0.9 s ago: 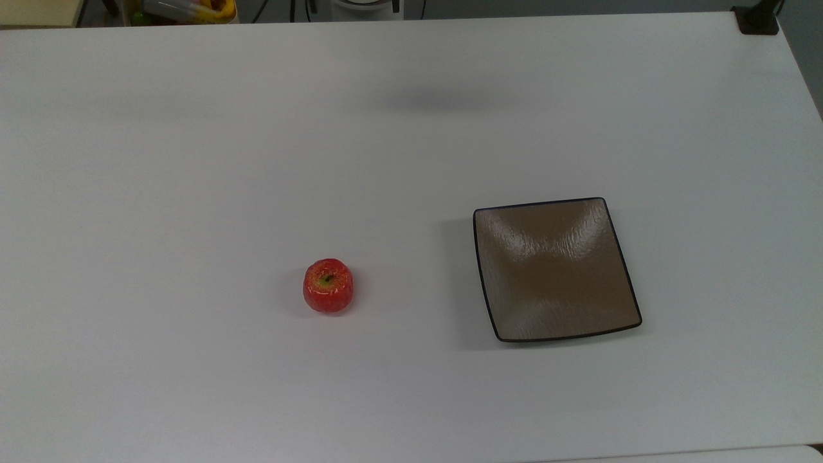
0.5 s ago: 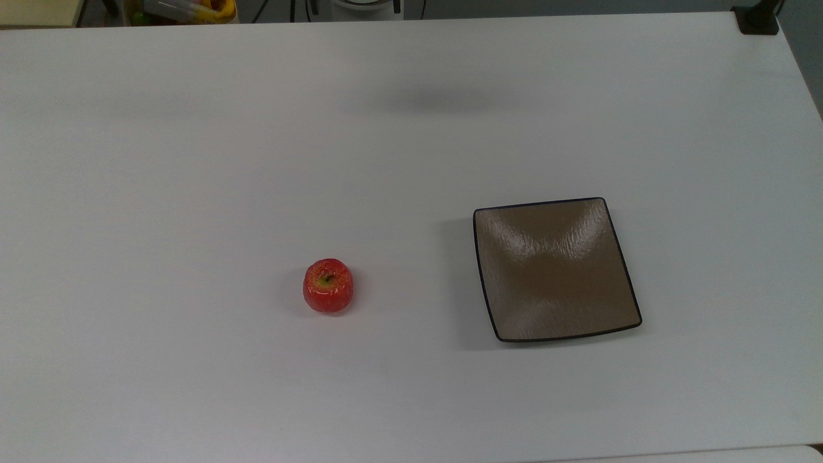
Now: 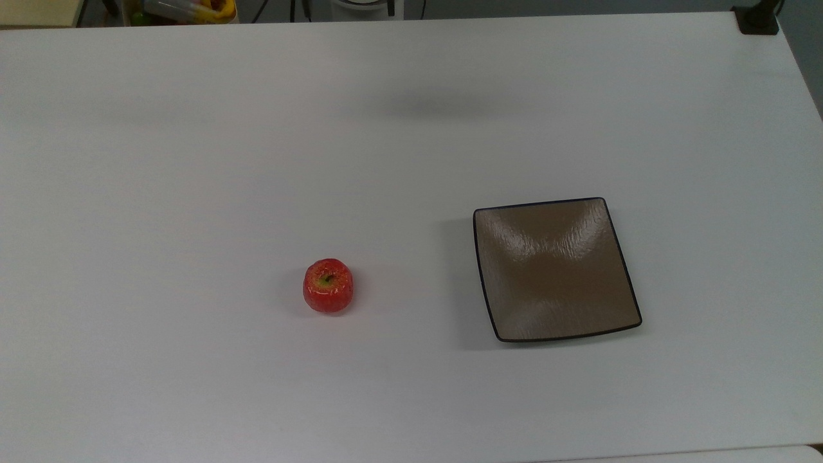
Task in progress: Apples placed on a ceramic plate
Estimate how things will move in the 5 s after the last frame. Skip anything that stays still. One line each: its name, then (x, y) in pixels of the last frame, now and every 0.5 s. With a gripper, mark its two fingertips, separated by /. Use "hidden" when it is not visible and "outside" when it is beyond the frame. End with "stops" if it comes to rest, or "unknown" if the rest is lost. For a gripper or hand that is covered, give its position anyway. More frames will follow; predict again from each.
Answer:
red apple: (328, 286) (328, 286) (328, 286) (328, 286) (328, 286) (328, 286) (329, 286) (326, 266) (353, 196) (456, 175) (522, 228)
gripper: (312, 14)/(386, 13) (262, 108)/(336, 103) (268, 213)/(334, 208) (276, 266)/(339, 262) (292, 287)/(352, 280) (297, 291)/(356, 283) (307, 293)/(352, 287) (298, 288)/(346, 282) (318, 200)/(376, 195) (430, 167)/(485, 160) (498, 238)/(545, 229)

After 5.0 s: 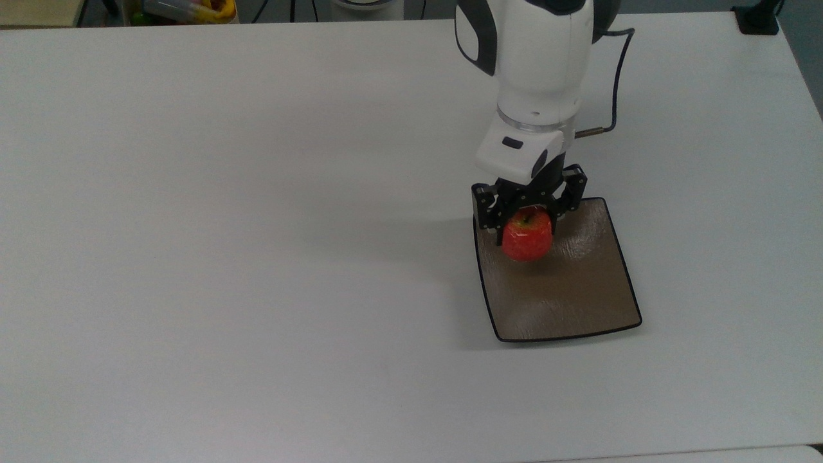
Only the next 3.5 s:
red apple: (527, 234) (548, 267) (556, 274) stops
gripper: (502, 242)/(548, 233) (524, 276)/(568, 265) (523, 280)/(578, 266) (531, 263)/(593, 247) (445, 116)/(519, 109) outside outside (316, 6)/(388, 3)

